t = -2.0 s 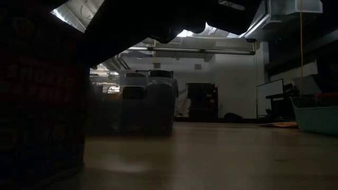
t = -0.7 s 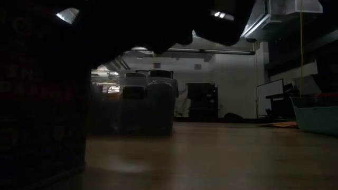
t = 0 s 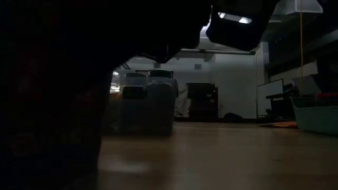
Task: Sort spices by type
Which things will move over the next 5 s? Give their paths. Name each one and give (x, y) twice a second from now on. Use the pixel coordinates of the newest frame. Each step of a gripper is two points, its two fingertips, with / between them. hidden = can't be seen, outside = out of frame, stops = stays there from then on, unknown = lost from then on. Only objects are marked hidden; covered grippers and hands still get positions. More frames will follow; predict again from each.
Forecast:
red smoked paprika tin: (42, 95) (62, 94) (156, 96) (243, 81) (284, 45) (302, 12) (322, 39) (337, 68) (337, 99) (337, 104) (337, 109)
right gripper: (29, 71)/(84, 87) (44, 76)/(102, 94) (134, 85)/(192, 97) (201, 73)/(262, 77) (247, 43)/(301, 40) (280, 7)/(321, 5) (307, 31)/(330, 30) (328, 58)/(337, 58) (324, 90)/(337, 89) (321, 81)/(337, 81) (314, 74)/(333, 74)

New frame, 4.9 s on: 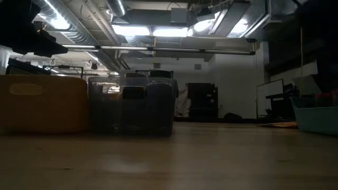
orange spice packet: (282, 125) (282, 125) (282, 125) (282, 125) (282, 125) (282, 125) (275, 124) (266, 124) (237, 116) (179, 97) (160, 88)
left gripper: (67, 51)/(67, 49) (67, 51)/(67, 49) (67, 51)/(67, 49) (68, 49)/(68, 46) (68, 49)/(68, 46) (68, 50)/(68, 47) (68, 50)/(68, 47) (68, 50)/(68, 47) (68, 50)/(68, 47) (68, 50)/(68, 47) (74, 28)/(71, 22)
right gripper: (319, 74)/(337, 74) (294, 73)/(313, 72) (269, 72)/(289, 70) (254, 86)/(269, 84) (258, 111)/(269, 108) (263, 123)/(269, 121) (257, 125)/(262, 124) (248, 125)/(252, 124) (223, 114)/(226, 114) (174, 87)/(177, 88) (160, 72)/(162, 74)

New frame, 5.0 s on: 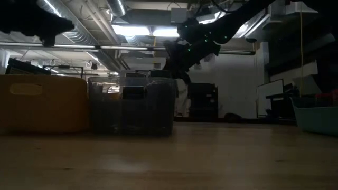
orange spice packet: (160, 88) (136, 67) (118, 43) (106, 27) (100, 22) (102, 21) (101, 18) (91, 8) (41, 11) (3, 13) (5, 24)
left gripper: (74, 28)/(71, 22) (79, 16)/(75, 6) (88, 16)/(84, 4) (95, 19)/(91, 4) (99, 19)/(93, 1) (104, 13)/(101, 4) (107, 8)/(105, 4) (95, 3)/(94, 0) (43, 4)/(41, 2) (3, 5)/(1, 2) (7, 15)/(4, 13)
right gripper: (160, 72)/(162, 74) (138, 49)/(140, 51) (124, 23)/(124, 26) (113, 5)/(114, 8) (109, 0)/(109, 2) (109, 0)/(109, 2) (109, 0)/(109, 3) (114, 0)/(110, 7) (113, 1)/(111, 12) (112, 1)/(112, 15) (106, 1)/(103, 13)

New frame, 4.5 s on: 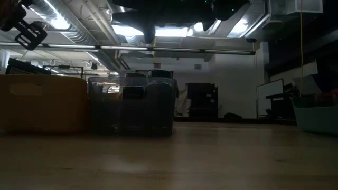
orange spice packet: (3, 13) (5, 24) (6, 34) (7, 45) (8, 46) (9, 46) (9, 45) (10, 43) (11, 40) (9, 36) (7, 32)
left gripper: (3, 5)/(1, 2) (7, 15)/(4, 13) (10, 26)/(7, 23) (13, 36)/(9, 34) (14, 37)/(10, 35) (15, 37)/(11, 34) (15, 36)/(11, 34) (16, 34)/(12, 32) (15, 30)/(12, 28) (14, 27)/(10, 24) (12, 23)/(8, 21)
right gripper: (112, 1)/(112, 15) (106, 1)/(103, 13) (100, 0)/(94, 11) (94, 0)/(86, 9) (75, 0)/(64, 13) (57, 2)/(53, 20) (40, 5)/(45, 28) (30, 10)/(37, 27) (25, 15)/(30, 21) (24, 13)/(29, 18) (24, 11)/(27, 15)

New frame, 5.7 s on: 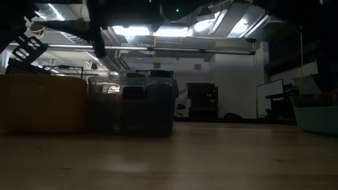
orange spice packet: (5, 38) (17, 77) (21, 93) (25, 103) hidden hidden hidden hidden hidden hidden hidden
left gripper: (8, 27)/(4, 25) (13, 65)/(9, 64) (19, 76)/(11, 74) (30, 73)/(11, 70) outside outside outside (77, 39)/(76, 31) (78, 54)/(77, 47) (82, 56)/(82, 54) (81, 60)/(81, 58)
right gripper: (30, 0)/(33, 22) outside outside outside outside outside outside (189, 49)/(193, 46) (230, 61)/(230, 53) (261, 52)/(264, 43) (263, 58)/(264, 49)

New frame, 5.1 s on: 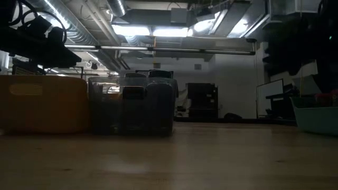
left gripper: (81, 61)/(81, 59) (82, 59)/(80, 54) (83, 56)/(79, 49) (79, 45)/(69, 37) (84, 42)/(74, 34) stops
right gripper: (263, 60)/(265, 51) (260, 64)/(261, 56) (257, 68)/(258, 62) stops

